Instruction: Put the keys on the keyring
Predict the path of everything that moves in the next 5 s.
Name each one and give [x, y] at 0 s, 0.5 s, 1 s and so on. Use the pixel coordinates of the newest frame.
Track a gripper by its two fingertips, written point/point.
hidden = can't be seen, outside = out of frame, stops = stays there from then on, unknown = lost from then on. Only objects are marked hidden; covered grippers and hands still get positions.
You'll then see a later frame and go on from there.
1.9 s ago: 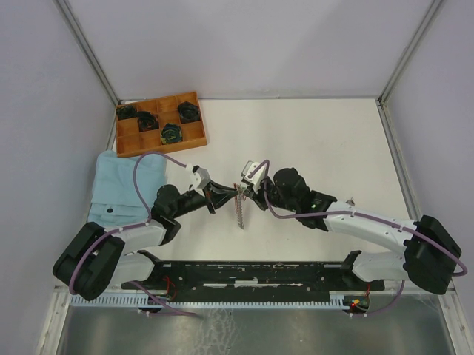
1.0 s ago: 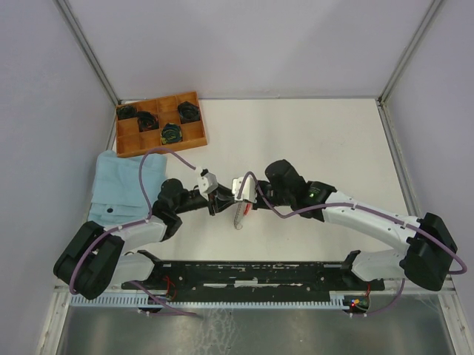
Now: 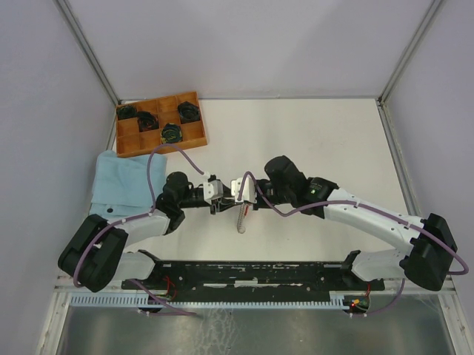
red-handled metal keyring with keys: [242, 216] [242, 216] [242, 216] [241, 218] [238, 215] [237, 210] [239, 205] [240, 204] [237, 204] [233, 204] [251, 208]
robot's left gripper: [243, 196]/[243, 202] [244, 200]/[244, 203] [245, 200]/[245, 200] [244, 198]/[244, 198] [243, 194]/[243, 194] [242, 191]/[242, 191] [242, 191]/[242, 191] [242, 190]/[242, 190] [242, 189]/[242, 189] [243, 191]/[243, 191] [241, 189]/[243, 193]
robot's right gripper: [246, 198]/[246, 198] [246, 200]/[246, 200] [248, 198]/[248, 198] [252, 200]/[252, 200] [247, 201]/[247, 201] [250, 204]/[250, 201] [247, 199]/[250, 192] [245, 193]/[249, 186] [244, 193]/[245, 192] [243, 196]/[243, 196] [250, 190]/[250, 190]

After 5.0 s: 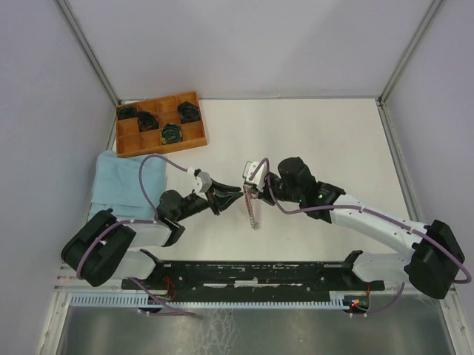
red-handled metal keyring with keys: [251, 208] [254, 213] [247, 217] [246, 213] [244, 211] [243, 210] [241, 208] [238, 205] [239, 204] stops
robot's left gripper: [241, 189]/[243, 192] [245, 195]/[247, 201] [250, 198]/[251, 206] [251, 203]/[251, 206] [251, 205]/[251, 205] [251, 201]/[251, 201] [249, 196]/[249, 196] [248, 188]/[248, 188] [248, 187]/[248, 187] [247, 185]/[247, 185] [241, 183]/[241, 183]
robot's right gripper: [250, 190]/[250, 190] [252, 197]/[252, 197] [251, 200]/[251, 200] [251, 200]/[251, 200] [253, 202]/[253, 202] [257, 202]/[257, 202] [254, 204]/[254, 204] [249, 197]/[249, 197] [252, 192]/[252, 192] [246, 191]/[246, 191] [250, 184]/[250, 184]

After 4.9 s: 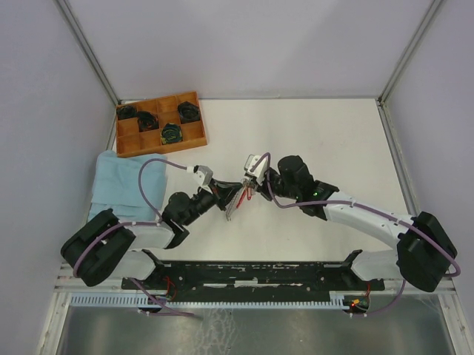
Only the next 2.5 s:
red-handled metal keyring with keys: [238, 200] [243, 199] [255, 194] [260, 192] stops
robot's left gripper: [241, 183]/[241, 183] [231, 179]/[235, 182] [205, 173]/[220, 178] [171, 178]/[191, 174] [144, 182]/[162, 176] [152, 185]/[174, 188]
robot's right gripper: [250, 184]/[250, 184] [254, 182]/[254, 182] [273, 178]/[273, 178] [290, 179]/[306, 175] [316, 181]/[342, 178] [320, 189]/[347, 187]

